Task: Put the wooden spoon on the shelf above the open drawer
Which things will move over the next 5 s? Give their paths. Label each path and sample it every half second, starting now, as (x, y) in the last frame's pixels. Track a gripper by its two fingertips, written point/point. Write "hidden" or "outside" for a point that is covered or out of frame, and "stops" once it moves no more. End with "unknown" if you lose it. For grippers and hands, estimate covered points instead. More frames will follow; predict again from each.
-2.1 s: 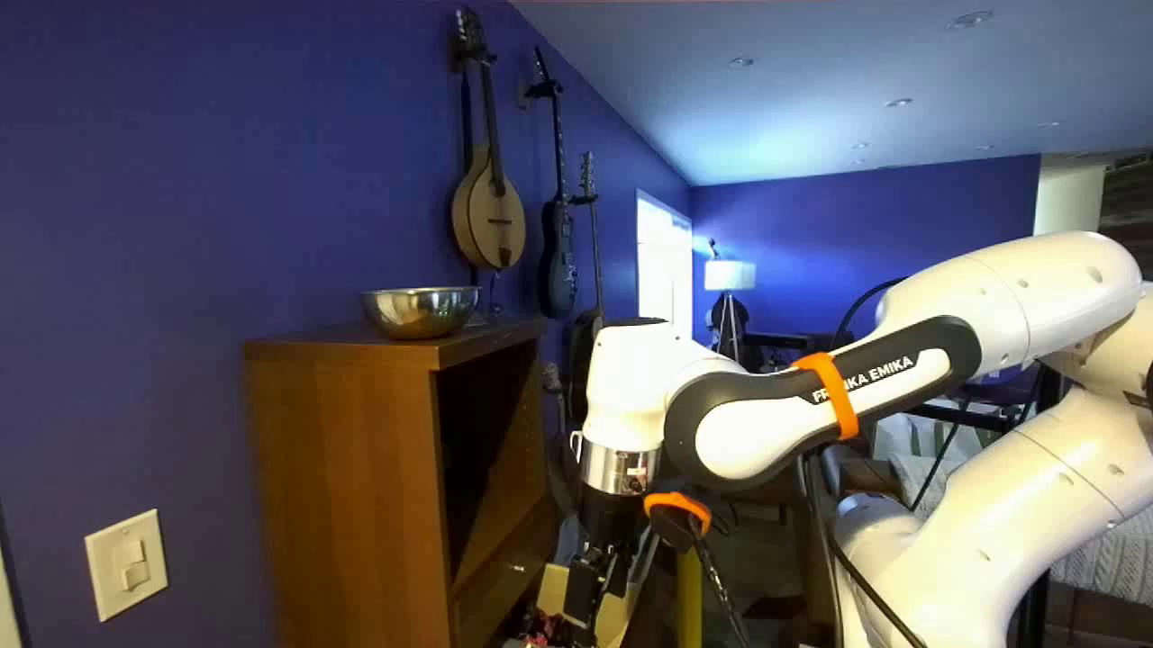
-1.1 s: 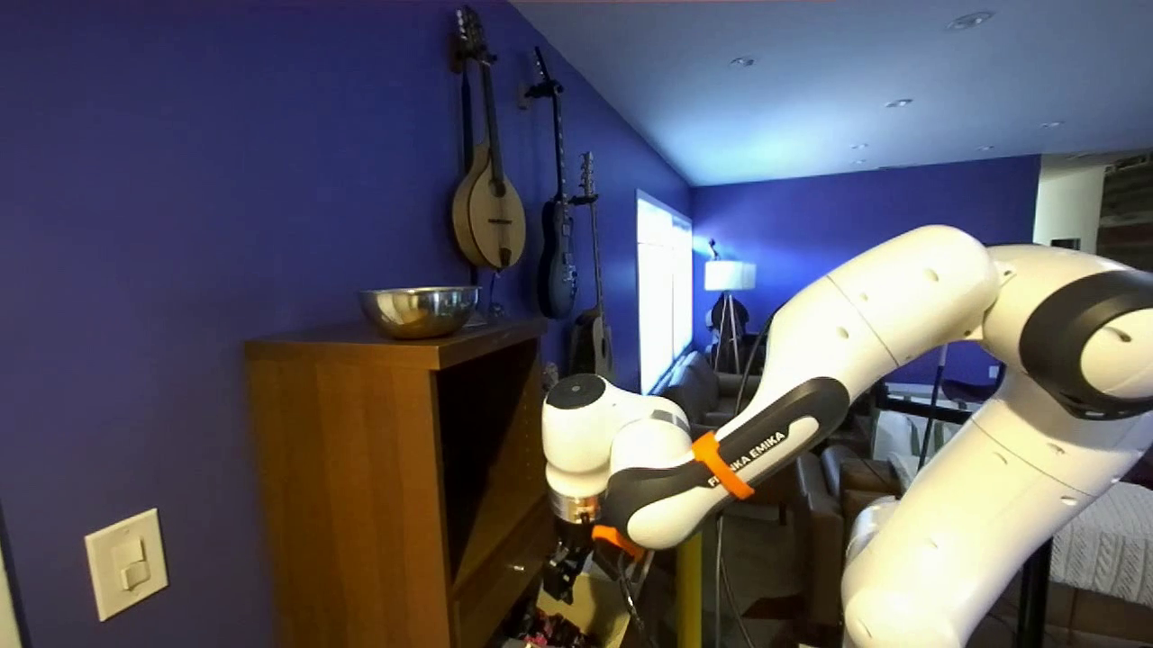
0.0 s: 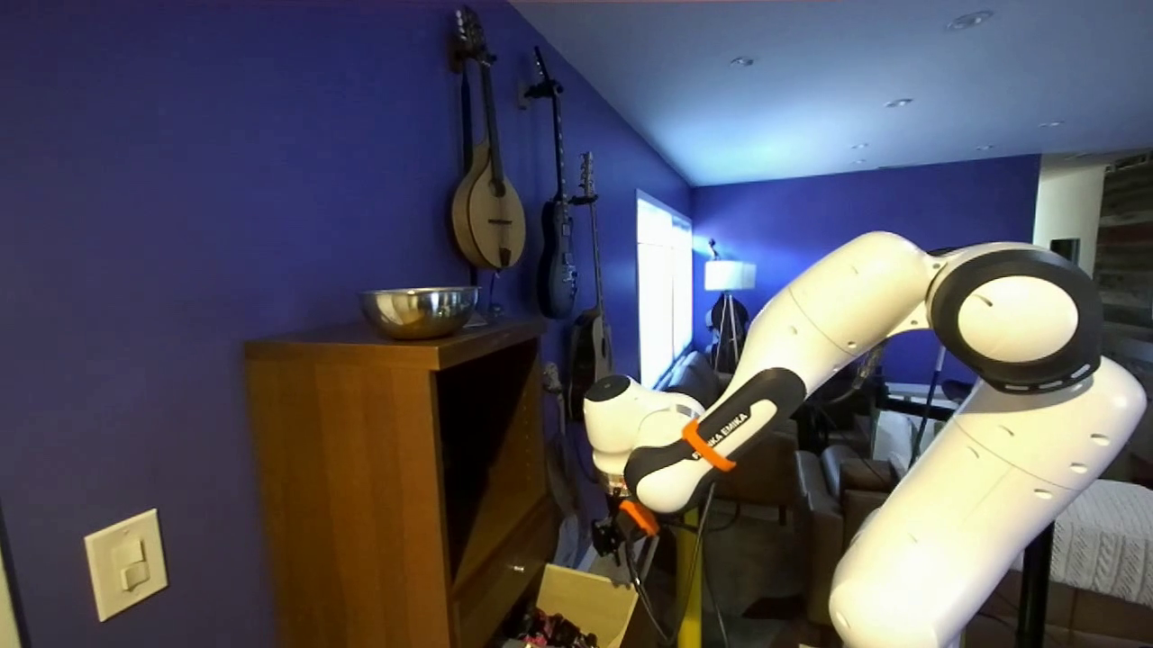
wooden spoon: (627, 608) (627, 608) (627, 608) (627, 608) (627, 608) (627, 608) (617, 572) (614, 551) (614, 538) (624, 596) (593, 608)
gripper: (658, 536)/(617, 559) (672, 543)/(628, 559) (681, 557)/(635, 558) (676, 552)/(636, 540) (665, 554)/(643, 544) (655, 549)/(651, 548) (645, 505)/(642, 504) (652, 472)/(649, 470) (643, 477)/(640, 475) (642, 488)/(638, 486) (643, 506)/(625, 498)

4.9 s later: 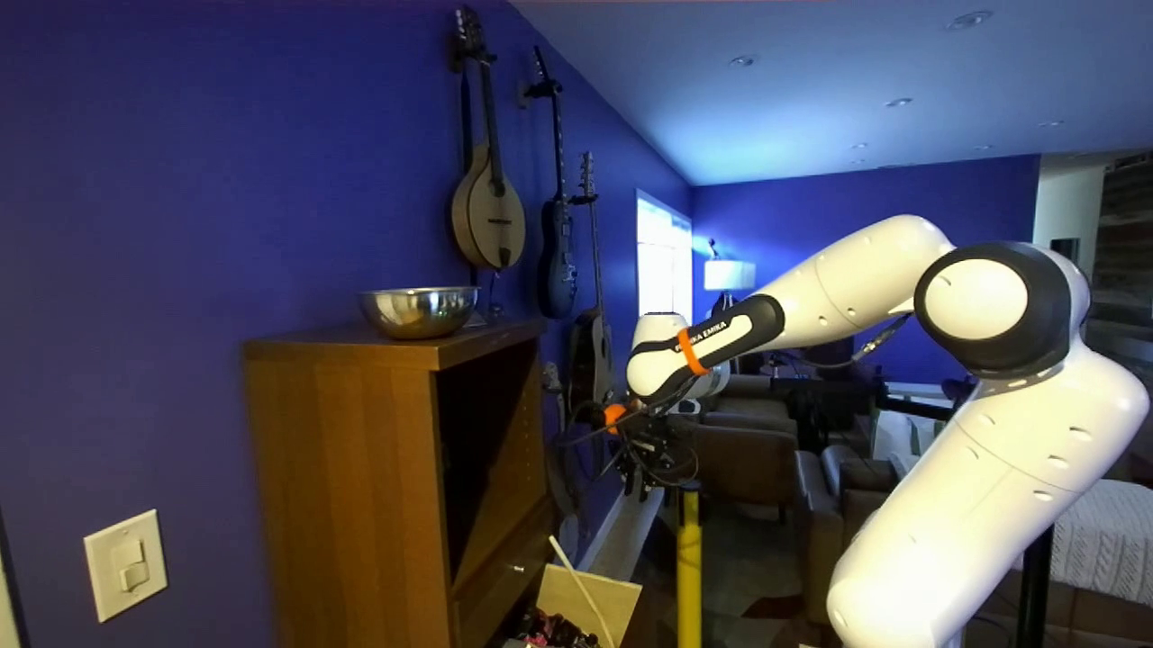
gripper: (644, 499)/(632, 494) (636, 527)/(598, 517) (636, 535)/(590, 528) (631, 534)/(587, 544) (603, 551)/(563, 567) (592, 550)/(555, 569) (601, 536)/(568, 557) (597, 545)/(565, 565) (577, 558)/(549, 572) (573, 562)/(550, 576) (566, 556)/(559, 560)

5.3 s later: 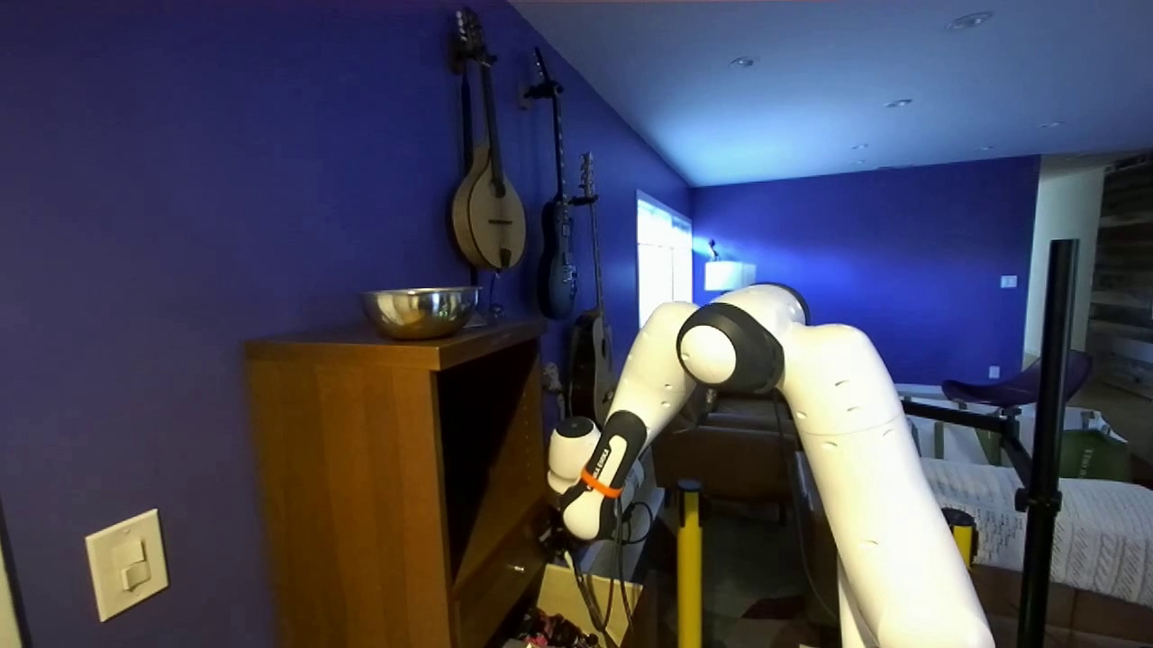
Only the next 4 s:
wooden spoon: (594, 608) (608, 584) (620, 561) (619, 545) (599, 537) (581, 524) (572, 514) (556, 492) (526, 475)
gripper: (566, 554)/(561, 557) (594, 518)/(589, 519) (631, 493)/(625, 492) (642, 490)/(636, 488) (638, 492)/(633, 489) (634, 487)/(629, 485) (641, 490)/(637, 488) (632, 478)/(629, 476) (602, 477)/(601, 476)

